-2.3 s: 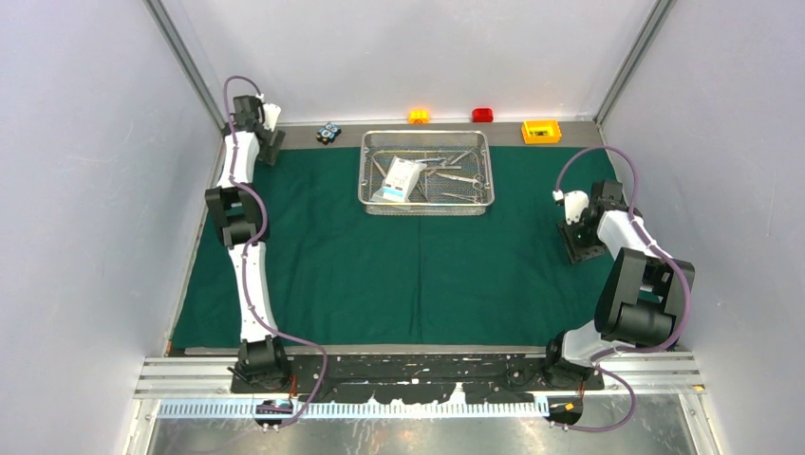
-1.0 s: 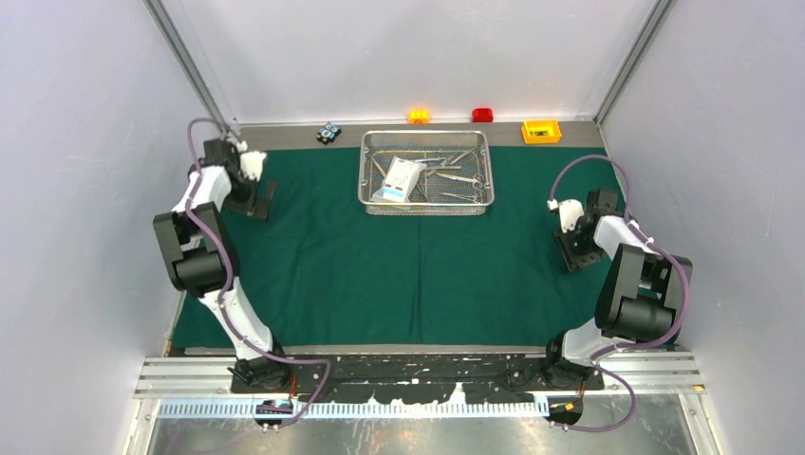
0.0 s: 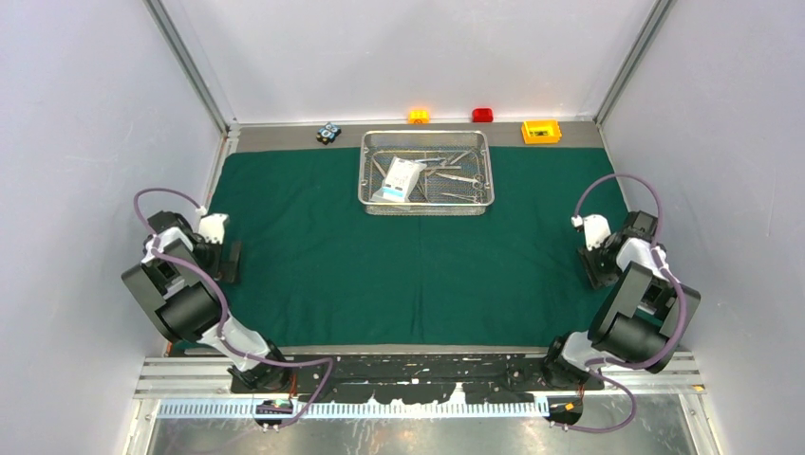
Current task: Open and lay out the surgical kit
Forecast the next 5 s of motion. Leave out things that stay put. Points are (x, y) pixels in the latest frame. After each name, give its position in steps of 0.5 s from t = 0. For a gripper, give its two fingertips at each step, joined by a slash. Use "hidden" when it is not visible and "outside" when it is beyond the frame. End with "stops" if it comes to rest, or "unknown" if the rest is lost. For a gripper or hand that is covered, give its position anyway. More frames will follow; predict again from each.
robot's left gripper: (205, 282)/(237, 284) (194, 283)/(226, 280) (198, 276)/(231, 276) (208, 312)/(240, 319) (204, 314)/(236, 321) (202, 315)/(234, 322) (195, 317)/(227, 324) (169, 312)/(203, 319) (176, 285)/(208, 287) (256, 207)/(284, 215) (324, 174)/(351, 184)
robot's right gripper: (591, 286)/(603, 281) (588, 304)/(601, 301) (587, 312)/(600, 309) (600, 320)/(612, 318) (602, 326)/(614, 322) (604, 328)/(616, 324) (611, 335)/(624, 331) (629, 315)/(644, 312) (613, 295)/(627, 293) (544, 217)/(564, 211) (496, 169)/(514, 166)

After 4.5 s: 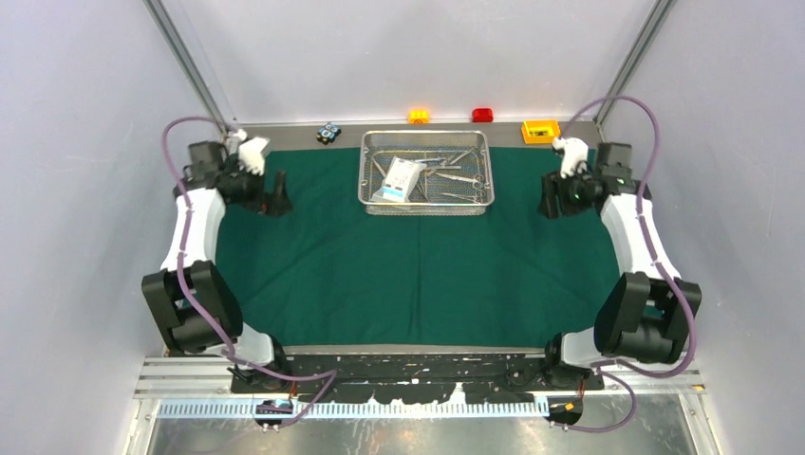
wire mesh instrument tray: (425, 172) (425, 172) (425, 172) (442, 183) (484, 180) (489, 180) (490, 187) stops
white sealed pouch: (400, 180) (400, 180) (400, 180) (413, 192) (456, 184) (459, 187) (460, 196) stops
slim steel scalpel handle: (425, 185) (425, 185) (425, 185) (440, 196) (481, 191) (485, 192) (487, 199) stops
steel tweezers: (419, 187) (419, 187) (419, 187) (435, 198) (476, 194) (480, 195) (482, 202) stops
robot's left gripper: (263, 199)/(291, 207) (324, 174)/(352, 184) (322, 174)/(350, 183) (320, 184)/(348, 194) (317, 184)/(346, 195) (316, 184)/(345, 195) (315, 183)/(344, 195) (313, 182)/(342, 194) (305, 180)/(335, 192) (306, 179)/(337, 189) (314, 177)/(343, 187)
robot's right gripper: (540, 210)/(560, 203) (494, 168)/(511, 165) (483, 173)/(493, 172) (501, 180)/(504, 180) (545, 186)/(548, 187) (547, 181)/(550, 181) (548, 186)/(552, 186) (550, 190)/(553, 190) (546, 173)/(569, 174) (468, 180)/(489, 177) (462, 194)/(473, 194)

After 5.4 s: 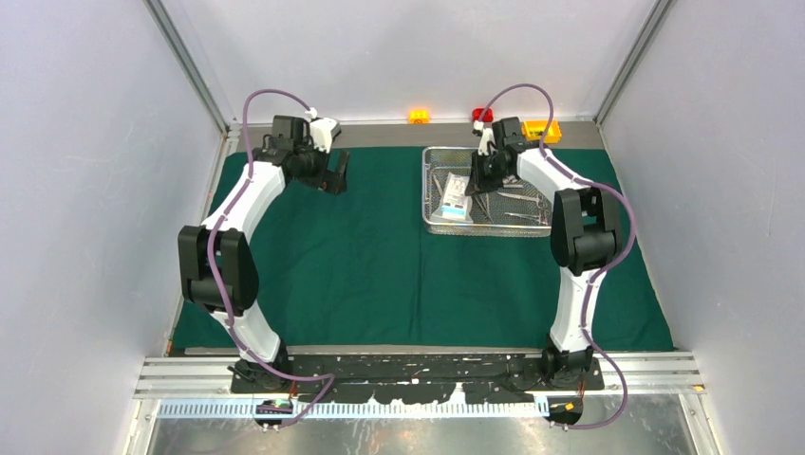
white sealed pouch: (455, 199) (498, 189) (528, 229) (541, 279) (542, 285) stops
robot's right gripper: (467, 194)/(467, 194) (496, 170)/(496, 170) (550, 233)/(550, 233) (551, 273)/(551, 273) (549, 276)/(549, 276) (555, 277)/(556, 277) (554, 267)/(570, 262) (528, 209)/(548, 201) (495, 181)/(511, 172) (480, 199)/(494, 191) (478, 208)/(487, 204)

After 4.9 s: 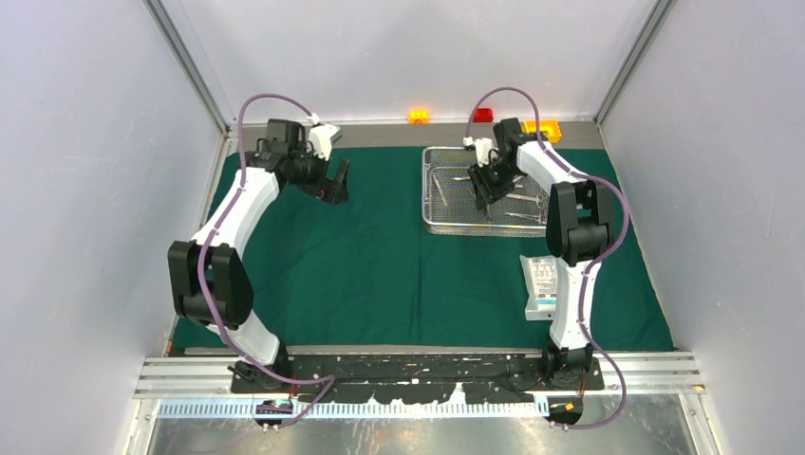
slim steel scalpel handle: (487, 204) (487, 204) (478, 191) (448, 182) (445, 183) (472, 198) (488, 207) stops
robot's left gripper: (319, 185)/(346, 197) (320, 187)/(347, 199) (340, 179)/(364, 188) (391, 172)/(409, 171) (411, 171)/(426, 168) (399, 177)/(417, 181) (385, 180)/(406, 191) (383, 181)/(404, 193) stops
robot's right gripper: (478, 208)/(488, 203) (480, 210)/(481, 210) (473, 186)/(473, 186) (439, 172)/(440, 172) (436, 172)/(437, 172) (470, 181)/(471, 181) (481, 200)/(485, 199) (483, 205)/(489, 202) (486, 203)/(489, 202) (487, 196)/(491, 194) (483, 191)/(494, 186)

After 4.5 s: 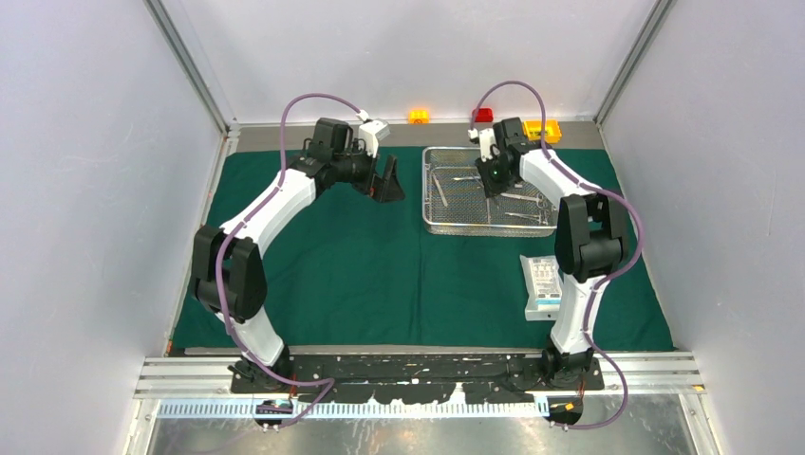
steel tweezers: (496, 201) (492, 201) (491, 201) (493, 201) (496, 199) (496, 199) (485, 198) (475, 197) stops

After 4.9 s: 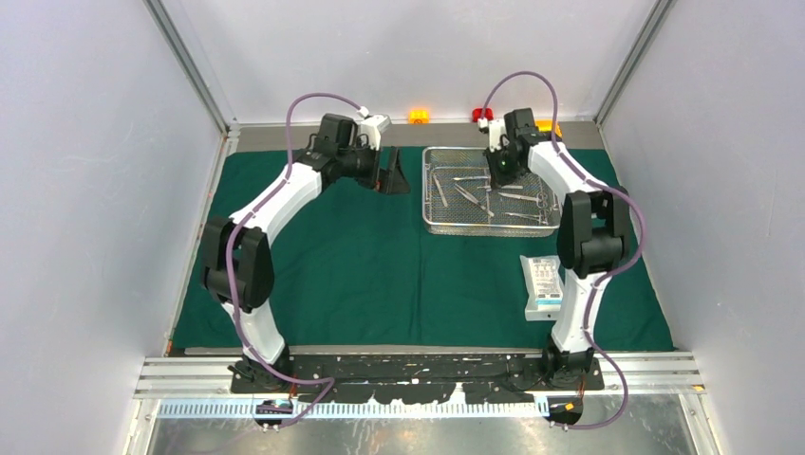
slim steel scalpel handle: (488, 197) (468, 196) (454, 195) (453, 196) (452, 196) (449, 210) (446, 252) (452, 275) (449, 279) (446, 283) (441, 286)
robot's left gripper: (387, 181)/(409, 188) (418, 170)/(436, 162) (433, 178)/(447, 168) (442, 177)/(450, 171) (447, 175)/(448, 174) (450, 183)/(450, 183) (455, 237)/(455, 237) (457, 257)/(457, 257) (454, 262)/(454, 262) (452, 266)/(452, 266) (447, 267)/(448, 267)
robot's right gripper: (492, 187)/(493, 187) (460, 184)/(460, 184) (450, 189)/(450, 189) (449, 191)/(450, 191) (449, 192)/(450, 192) (449, 205)/(457, 202) (464, 213)/(477, 205) (470, 218)/(483, 211) stops

